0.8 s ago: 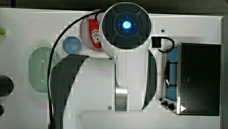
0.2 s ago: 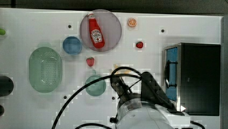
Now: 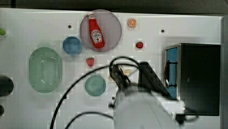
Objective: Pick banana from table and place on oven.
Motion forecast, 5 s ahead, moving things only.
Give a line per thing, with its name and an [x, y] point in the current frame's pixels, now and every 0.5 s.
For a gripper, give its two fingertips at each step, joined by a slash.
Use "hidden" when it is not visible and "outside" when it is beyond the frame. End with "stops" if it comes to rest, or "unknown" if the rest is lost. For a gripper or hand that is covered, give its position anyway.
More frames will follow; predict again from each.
peeled yellow banana: [120, 72] hidden [120, 72] [120, 72] [118, 73] [115, 75] [113, 77] stops
gripper: [135, 96]/[119, 73] [125, 83]/[114, 68] [123, 91]/[115, 78] [125, 84]/[118, 74] [119, 79]/[116, 75] [121, 79]/[117, 74] [126, 67]/[121, 60] [156, 66]/[152, 57] [203, 79]/[199, 72] [212, 88]/[206, 81] [217, 89]/[204, 78]

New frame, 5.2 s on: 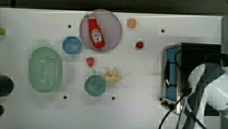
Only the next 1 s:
gripper: [213, 90]/[197, 76] [193, 74]/[176, 62] [146, 61]/[129, 45]

